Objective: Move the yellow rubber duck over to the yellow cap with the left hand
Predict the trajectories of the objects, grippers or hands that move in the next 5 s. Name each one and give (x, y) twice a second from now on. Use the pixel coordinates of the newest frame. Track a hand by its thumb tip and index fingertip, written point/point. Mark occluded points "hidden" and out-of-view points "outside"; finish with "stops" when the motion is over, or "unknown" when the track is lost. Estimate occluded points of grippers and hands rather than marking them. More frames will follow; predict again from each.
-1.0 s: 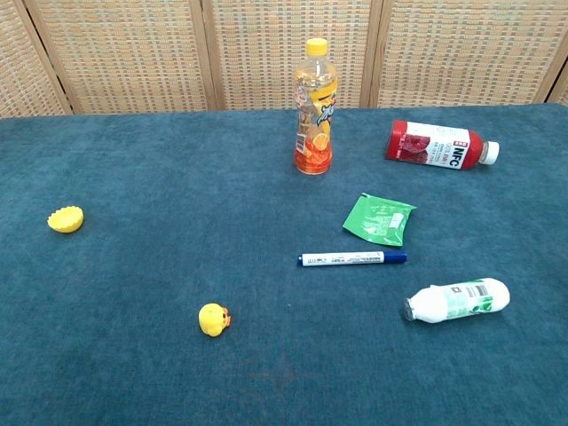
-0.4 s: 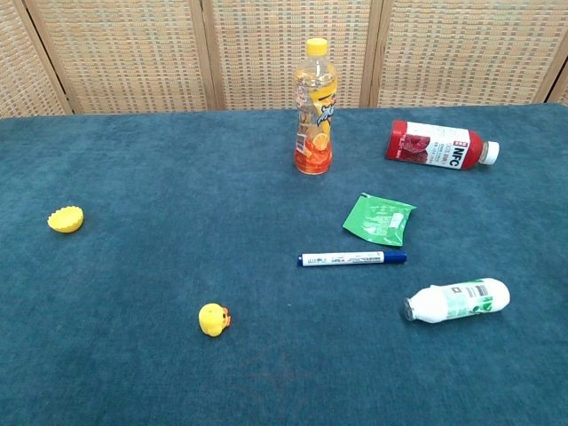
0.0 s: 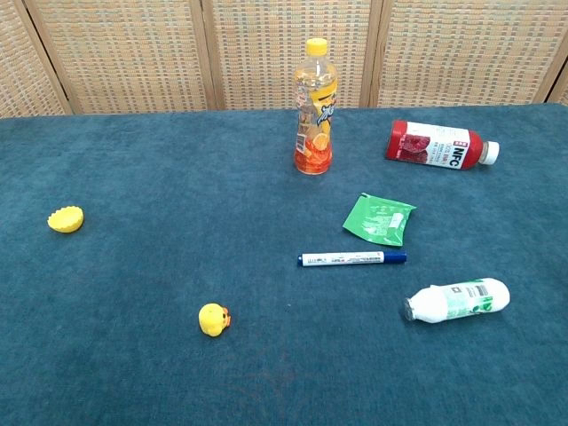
yellow rubber duck: (214, 319) (214, 319) (214, 319) (214, 319) (214, 319) (214, 319) (212, 321) (208, 315) (159, 249) (87, 204) (51, 194)
five-fingered robot hand: outside outside (78, 304)/(129, 235) (156, 312)/(195, 262) (180, 325)/(213, 283) (192, 330)/(218, 295) (196, 332)/(217, 302) (194, 325)/(210, 297) (147, 259)/(160, 233) (76, 213)/(85, 190) (43, 203)/(48, 182)

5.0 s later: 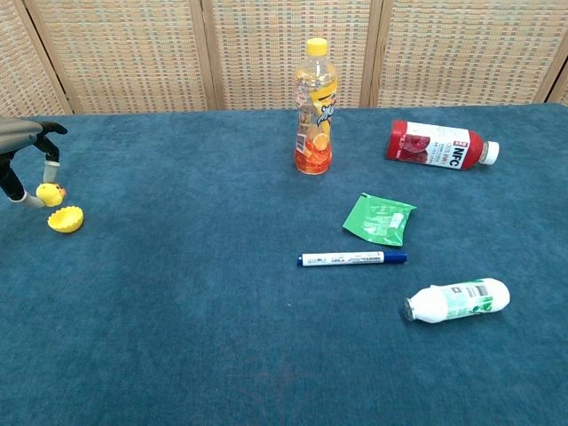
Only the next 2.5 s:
yellow rubber duck: (51, 194) (70, 206) (55, 212) (63, 216) stops
five-fingered robot hand: (43, 203)/(48, 182) (60, 214)/(68, 193) (46, 219)/(54, 199) (56, 219)/(77, 187) (27, 186)/(56, 97) outside

